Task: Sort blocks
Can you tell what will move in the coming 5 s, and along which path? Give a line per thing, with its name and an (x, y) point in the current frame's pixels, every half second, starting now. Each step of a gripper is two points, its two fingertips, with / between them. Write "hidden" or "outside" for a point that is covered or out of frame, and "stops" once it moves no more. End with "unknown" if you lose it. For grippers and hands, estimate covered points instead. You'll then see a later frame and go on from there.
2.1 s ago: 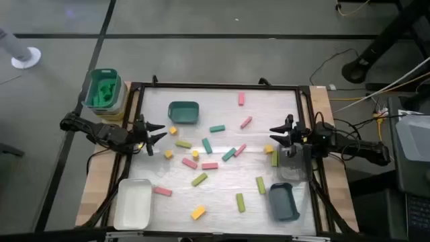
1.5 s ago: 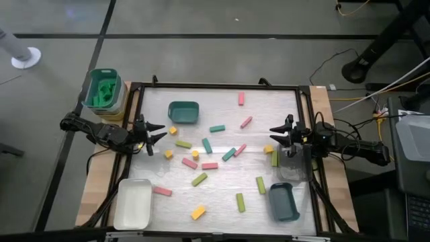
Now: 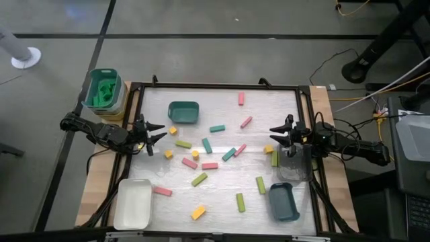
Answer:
pink block: (246, 122) (246, 122) (246, 122) (246, 122) (246, 122) hidden hidden hidden (257, 141) hidden hidden
robot's right gripper: (269, 137)/(269, 131) (271, 130)/(271, 124) (260, 123)/(262, 116) (246, 121)/(246, 115) (247, 126)/(245, 121) (247, 128)/(245, 123) (246, 124)/(245, 122) (252, 130)/(251, 128) (266, 144)/(266, 141) (287, 153)/(288, 150) (294, 154)/(295, 151)

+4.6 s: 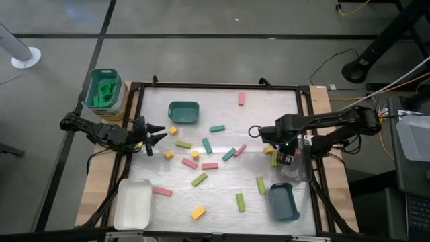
pink block: hidden hidden (291, 160) (291, 161) (291, 162) (291, 163) (291, 163) (291, 163) (288, 160) (285, 156) (283, 155)
yellow cube: (168, 154) (168, 154) (168, 154) hidden hidden hidden hidden hidden hidden hidden (183, 108)
clear plastic container: (294, 159) (294, 159) (294, 159) (294, 159) (294, 159) (294, 159) (294, 159) (294, 159) (292, 156) (289, 153) (288, 151)
robot's left gripper: (165, 128)/(167, 134) (166, 128)/(167, 133) (173, 136)/(174, 143) (174, 143)/(174, 149) (172, 144)/(175, 151) (167, 148)/(172, 156) (164, 149)/(169, 158) (169, 152)/(171, 157) (175, 154)/(176, 159) (179, 122)/(182, 126) (179, 106)/(183, 110)
robot's right gripper: (289, 154)/(290, 151) (293, 154)/(294, 150) (291, 155)/(294, 148) (291, 155)/(294, 148) (290, 155)/(293, 148) (290, 155)/(292, 148) (289, 155)/(291, 148) (288, 154)/(291, 146) (288, 150)/(290, 143) (276, 146)/(276, 138) (276, 144)/(277, 136)

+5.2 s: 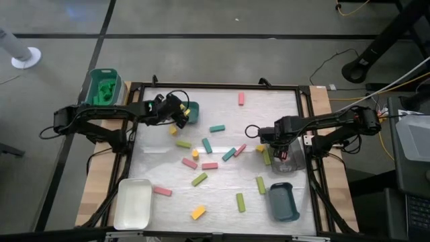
robot's right gripper: (281, 145)/(283, 137) (292, 153)/(295, 146) (291, 157)/(295, 151) (291, 155)/(295, 149) (273, 125)/(278, 119) (250, 98)/(257, 95) (241, 93)/(247, 91) (239, 97)/(246, 97) (240, 101)/(246, 101) (241, 102)/(245, 102) (238, 104)/(241, 102)

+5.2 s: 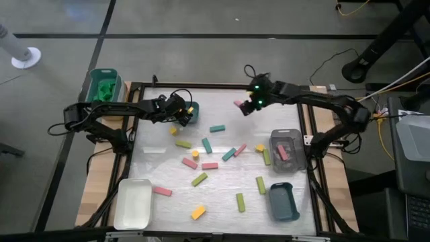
pink block: (240, 105) (268, 128) (285, 140) hidden hidden hidden hidden hidden hidden (294, 153) (294, 153)
yellow cube: (173, 130) (173, 130) (173, 130) hidden hidden hidden hidden hidden hidden (187, 130) hidden
robot's left gripper: (178, 106)/(184, 111) (180, 108)/(186, 114) (182, 111)/(187, 118) (187, 120)/(190, 128) (173, 128)/(178, 135) (168, 126)/(174, 132) (168, 128)/(174, 134) (169, 126)/(175, 132) (170, 129)/(175, 134) (172, 130)/(175, 134) (184, 130)/(187, 134)
robot's right gripper: (241, 110)/(245, 108) (271, 133)/(274, 130) (290, 144)/(294, 140) (294, 151)/(297, 147) (292, 154)/(297, 149) (292, 154)/(297, 149) (292, 154)/(297, 149) (292, 154)/(297, 149) (289, 153)/(294, 147) (271, 148)/(273, 140) (249, 149)/(248, 140)

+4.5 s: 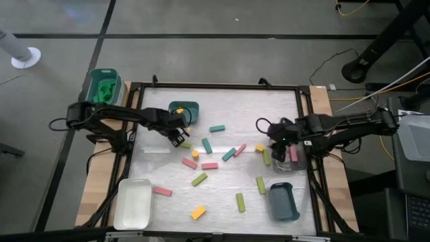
yellow cube: (187, 130) hidden hidden hidden hidden (184, 116) stops
robot's left gripper: (173, 131)/(176, 134) (186, 129)/(188, 133) (185, 108)/(189, 111) (180, 108)/(186, 113) (190, 128)/(193, 134) (193, 140)/(194, 147) (194, 147)/(195, 155) (194, 161)/(194, 168) (198, 174)/(198, 181) (200, 182)/(200, 190) (197, 177)/(198, 185)
robot's right gripper: (269, 147)/(271, 140) (248, 149)/(247, 141) (242, 152)/(240, 145) (243, 151)/(241, 144) (243, 151)/(242, 149) (250, 147)/(249, 144) (274, 145)/(274, 141) (287, 148)/(287, 144) (294, 148)/(295, 144) stops

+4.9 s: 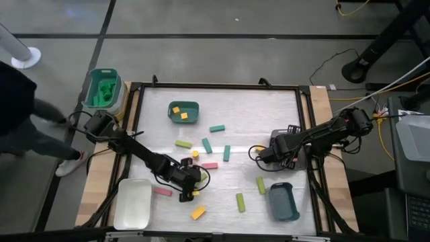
light green block: (200, 179) (200, 179) (200, 179) (198, 179) (188, 187) (148, 205) hidden (133, 206) (132, 203) stops
robot's left gripper: (197, 179)/(197, 187) (197, 176)/(199, 184) (196, 176)/(197, 184) (194, 178)/(194, 181) (184, 185)/(183, 189) (141, 207)/(143, 210) (120, 206)/(124, 208) (121, 200)/(129, 204) (138, 191)/(144, 196) (148, 186)/(153, 192) (165, 170)/(169, 177)
robot's right gripper: (293, 148)/(294, 144) (291, 149)/(291, 145) (291, 149)/(291, 145) (280, 144)/(280, 140) (249, 145)/(249, 141) (234, 153)/(233, 148) (229, 156)/(228, 151) (231, 155)/(226, 148) (230, 157)/(223, 152) (233, 159)/(228, 155) (236, 159)/(233, 155)

